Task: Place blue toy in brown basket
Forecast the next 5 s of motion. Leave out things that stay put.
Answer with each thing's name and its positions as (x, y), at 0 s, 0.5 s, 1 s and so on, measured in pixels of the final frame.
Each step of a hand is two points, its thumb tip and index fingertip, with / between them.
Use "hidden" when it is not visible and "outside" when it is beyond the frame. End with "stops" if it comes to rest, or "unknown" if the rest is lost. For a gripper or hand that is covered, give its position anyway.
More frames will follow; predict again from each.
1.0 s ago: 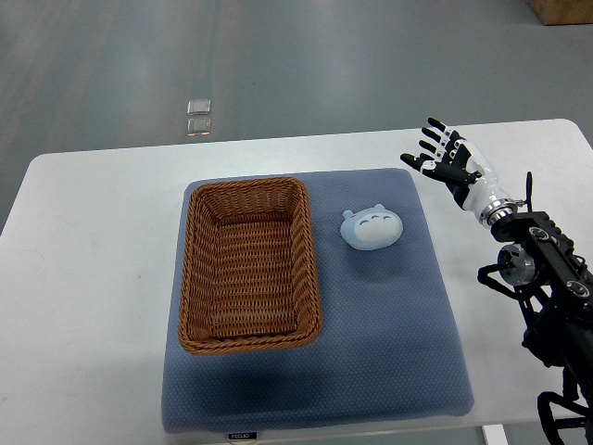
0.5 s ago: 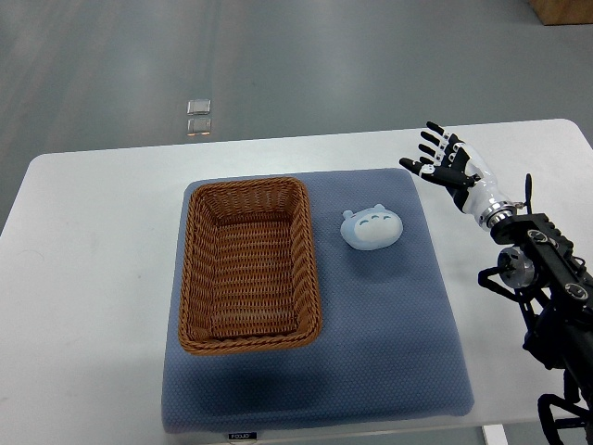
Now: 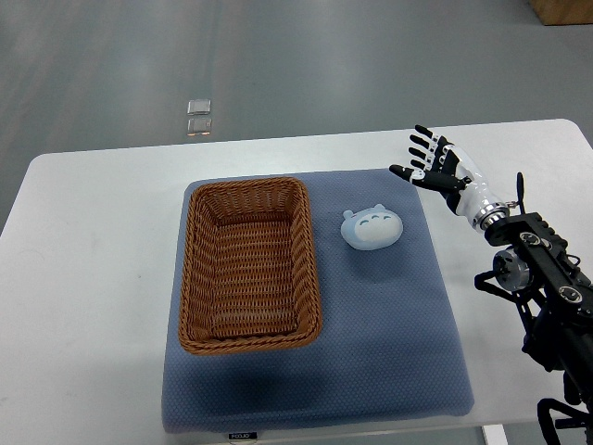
light blue plush toy: (372, 229) (372, 229) (372, 229) (372, 229) (372, 229) (372, 229) (372, 229) (365, 197) (323, 180) (257, 198) (237, 212)
five-fingered robot hand: (391, 169)/(416, 128) (379, 173)/(403, 129) (361, 180)/(371, 126) (373, 195)/(360, 135) (377, 223)/(351, 166) (380, 237)/(351, 189) (381, 241)/(357, 207) (372, 204)/(355, 178) (329, 182)/(315, 159) (267, 205)/(241, 172) (270, 203)/(242, 156)

